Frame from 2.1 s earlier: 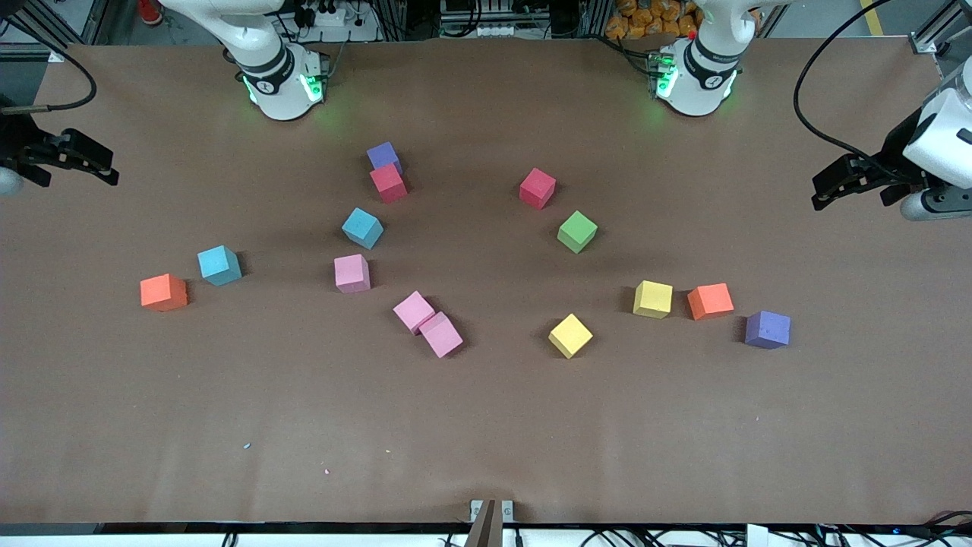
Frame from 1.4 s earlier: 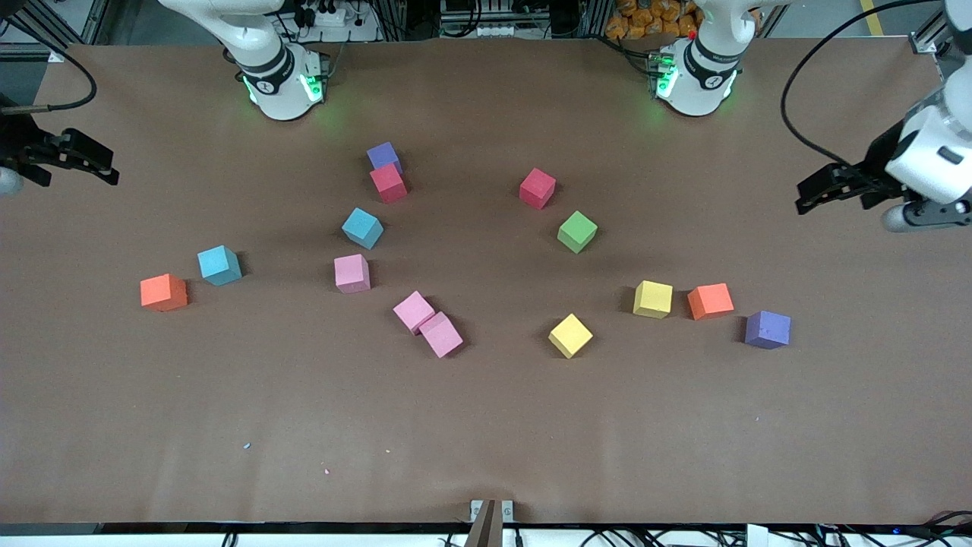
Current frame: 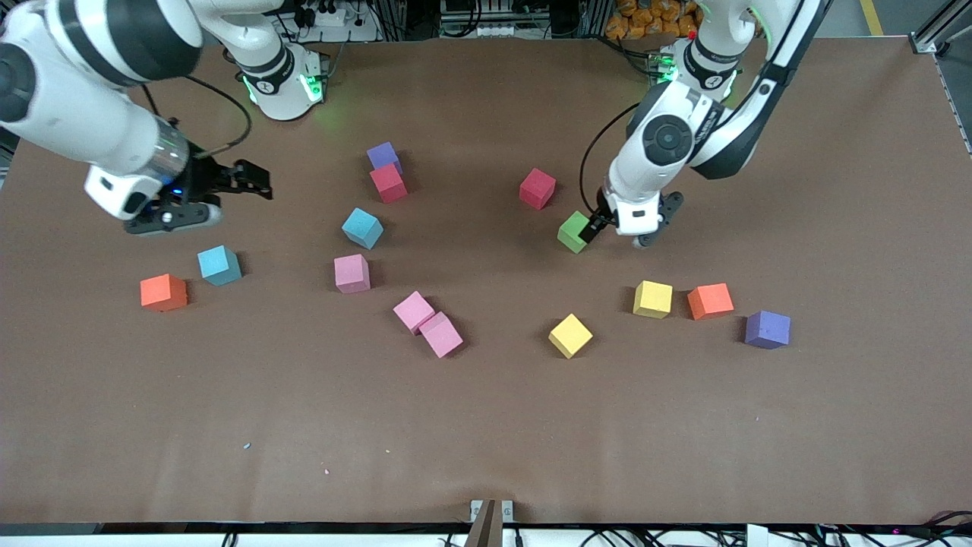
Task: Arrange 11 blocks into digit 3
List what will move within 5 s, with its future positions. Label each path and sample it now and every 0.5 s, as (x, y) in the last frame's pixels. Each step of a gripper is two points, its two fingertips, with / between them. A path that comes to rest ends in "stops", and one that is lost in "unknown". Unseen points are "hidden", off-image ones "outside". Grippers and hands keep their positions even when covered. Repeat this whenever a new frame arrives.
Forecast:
green cube: (577, 231) (577, 231) (576, 233) (576, 234) (576, 235) (571, 236) (565, 236) hidden (487, 184) stops
robot's left gripper: (587, 236)/(611, 206) (574, 238)/(598, 210) (571, 238)/(597, 212) (567, 241)/(593, 215) (565, 241)/(592, 216) (566, 242)/(588, 222) (533, 234)/(551, 222) (490, 206)/(511, 202) (476, 184)/(496, 185) stops
robot's right gripper: (221, 203)/(269, 194) (297, 190)/(340, 175) (335, 191)/(373, 175) (360, 190)/(396, 174) (373, 186)/(407, 171) (374, 185)/(408, 171) (375, 186)/(408, 172) (376, 185)/(408, 171) (383, 184)/(403, 174) (385, 186)/(402, 172) (390, 191)/(403, 173)

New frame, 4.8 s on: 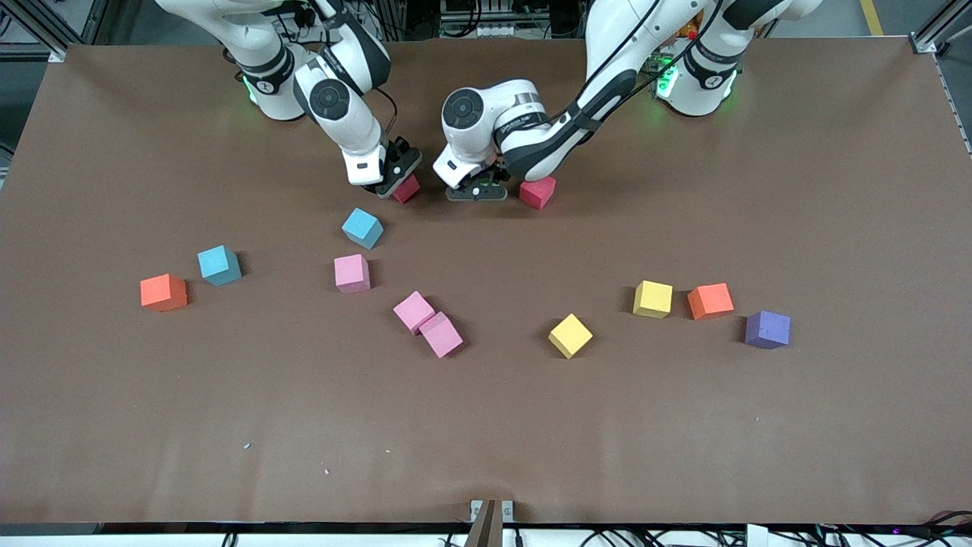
red cube: (404, 185) (407, 185) (409, 186) (413, 189) (424, 189) (439, 187) (445, 191) (450, 194) stops
robot's left gripper: (475, 183)/(495, 183) (471, 186)/(495, 185) (462, 189)/(498, 183) (479, 212)/(516, 196) (515, 224)/(540, 192) (522, 211)/(543, 177) (527, 198)/(549, 167) (527, 196)/(548, 166) (531, 198)/(552, 169) (532, 203)/(552, 173) (533, 200)/(546, 180)
robot's right gripper: (388, 189)/(403, 173) (392, 192)/(404, 173) (393, 192)/(405, 173) (399, 197)/(406, 177) (415, 202)/(416, 182) (432, 198)/(433, 178) (438, 204)/(439, 184) (442, 204)/(442, 184) (448, 204)/(448, 184) stops

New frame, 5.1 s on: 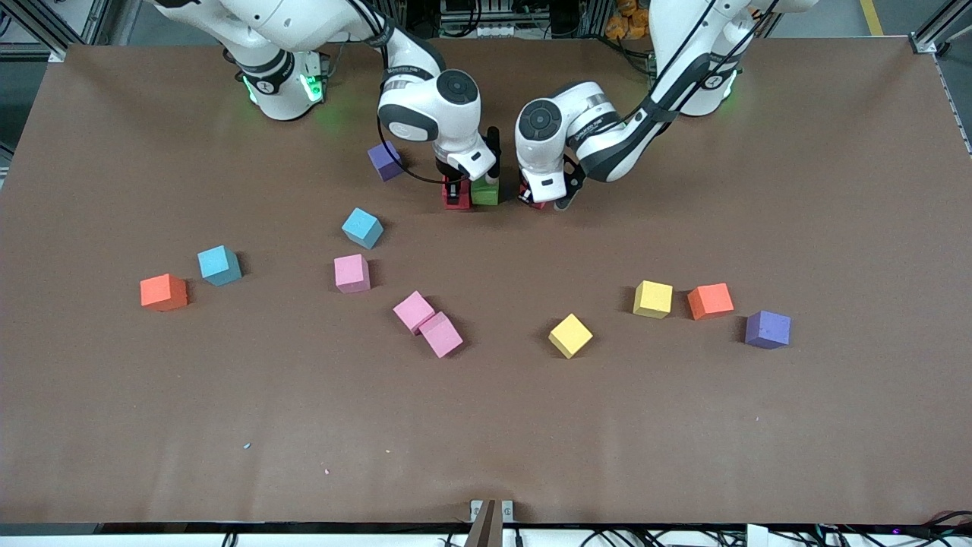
robot's left gripper: (533, 200)/(546, 180) (537, 210)/(543, 189) (538, 215)/(539, 192) (538, 213)/(538, 191) (537, 211)/(536, 189) (535, 210)/(535, 188) (533, 209)/(532, 187) (531, 208)/(530, 185) (527, 204)/(525, 182) (522, 201)/(520, 179) (519, 199)/(518, 177)
robot's right gripper: (451, 203)/(451, 183) (452, 203)/(452, 183) (456, 202)/(457, 182) (458, 202)/(459, 182) (459, 202)/(459, 182) (460, 203)/(460, 179) (460, 207)/(461, 175) (461, 210)/(462, 177) (457, 207)/(459, 174) (444, 205)/(448, 171) (425, 216)/(432, 182)

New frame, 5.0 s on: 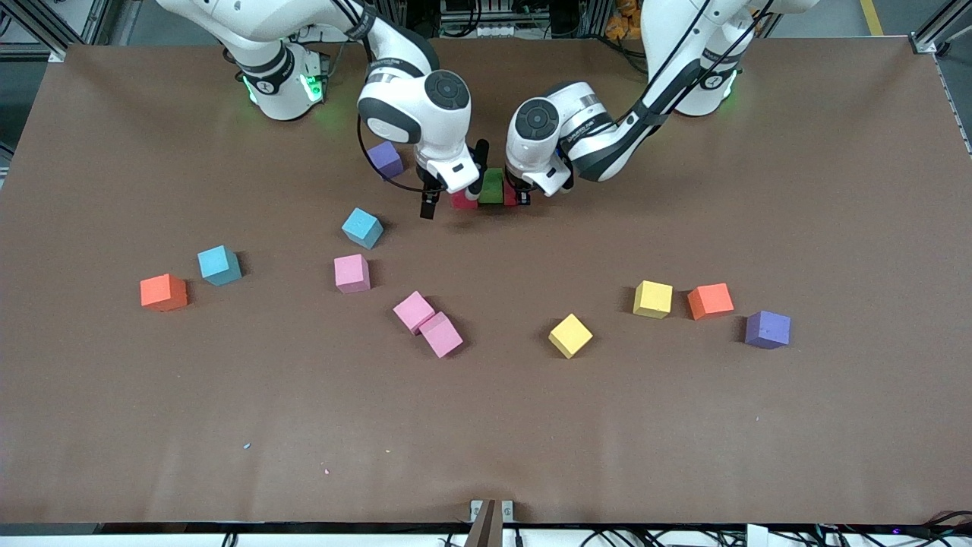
robot's left gripper: (519, 199)/(518, 177) (518, 198)/(517, 176) (518, 203)/(517, 169) (517, 203)/(514, 168) (512, 196)/(511, 159) (518, 240)/(521, 199) (518, 284)/(522, 242) (552, 318)/(560, 276) (590, 325)/(604, 281) (647, 302)/(678, 261) (694, 288)/(741, 256)
robot's right gripper: (426, 216)/(433, 182) (389, 225)/(402, 188) (355, 214)/(379, 179) (326, 220)/(357, 188) (310, 229)/(341, 197) (318, 233)/(347, 202) (344, 239)/(371, 209) (349, 241)/(374, 211) (348, 244)/(371, 214) (350, 244)/(371, 213) (357, 244)/(374, 218)

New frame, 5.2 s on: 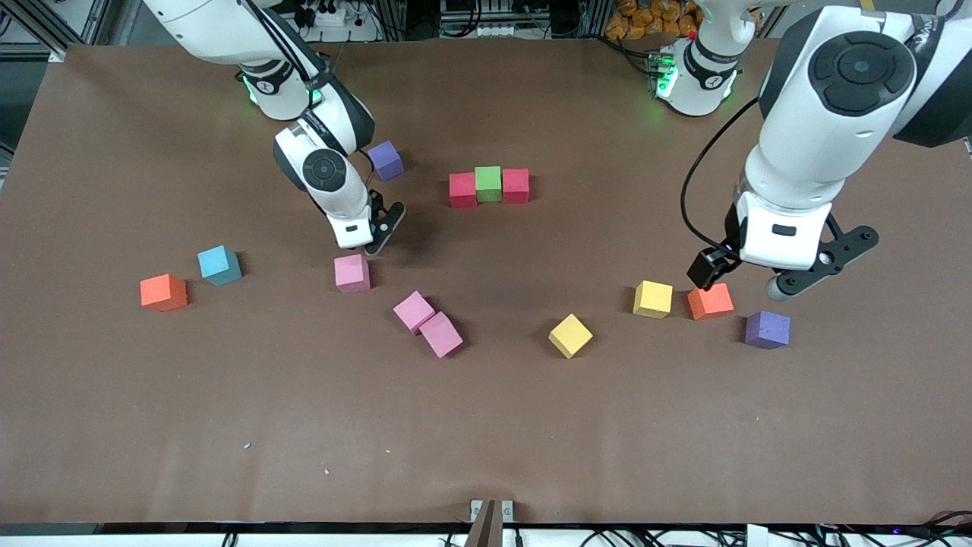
light blue cube: hidden hidden hidden hidden (404, 211) (428, 220) (451, 228) (455, 226) (460, 225) stops
robot's left gripper: (702, 286)/(751, 256) (733, 281)/(788, 254) (734, 276)/(789, 250) (750, 276)/(804, 251) (782, 259)/(837, 238) (797, 251)/(856, 237) (751, 253)/(809, 244) (696, 293)/(748, 289) (639, 329)/(683, 316) (604, 349)/(640, 326) (573, 360)/(602, 331)
robot's right gripper: (359, 241)/(372, 222) (358, 242)/(371, 224) (354, 236)/(370, 219) (361, 230)/(382, 218) (398, 215)/(421, 208) (427, 217)/(451, 214) (443, 228)/(466, 227) (449, 226)/(471, 225) (454, 219)/(476, 219) stops

